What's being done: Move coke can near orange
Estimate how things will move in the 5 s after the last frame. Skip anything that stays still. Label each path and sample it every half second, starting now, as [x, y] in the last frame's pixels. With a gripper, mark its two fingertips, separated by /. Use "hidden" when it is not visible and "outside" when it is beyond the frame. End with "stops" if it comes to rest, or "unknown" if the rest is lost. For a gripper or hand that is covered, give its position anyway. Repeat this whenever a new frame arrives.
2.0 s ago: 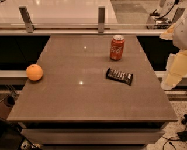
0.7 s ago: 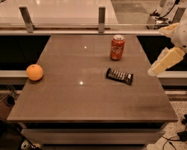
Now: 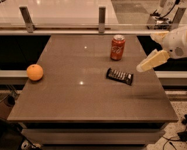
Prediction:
robot gripper with yellow fingers: [138, 69]/[151, 35] [134, 64]/[148, 35] [130, 59]/[145, 34] [126, 59]/[141, 34] [121, 58]/[137, 35] [116, 56]/[131, 35] [110, 54]/[126, 35] [109, 53]/[122, 37] [108, 49]/[116, 40] [108, 48]/[115, 41] [108, 47]/[114, 41]

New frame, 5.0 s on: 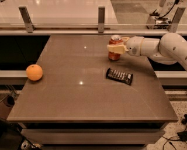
red coke can: [115, 48] [115, 47] [112, 46] [104, 48] [96, 50] [86, 54] [75, 57] [70, 59] [67, 60] [62, 63] [57, 67]
robot gripper with yellow fingers: [108, 47]/[114, 41] [107, 47]/[113, 40] [104, 46]/[111, 39] [96, 49]/[102, 40] [87, 51]/[93, 41] [76, 56]/[83, 44] [65, 61]/[71, 47] [60, 62]/[66, 49] [57, 63]/[63, 50] [52, 66]/[59, 53] [46, 71]/[53, 57]

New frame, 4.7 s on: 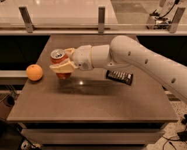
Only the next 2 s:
red coke can: [61, 64] [54, 69] [52, 72] [52, 73] [51, 74]
robot gripper with yellow fingers: [50, 67]/[57, 54] [44, 72]/[51, 58] [41, 75]/[48, 62] [41, 76]/[48, 63] [40, 77]/[47, 64]

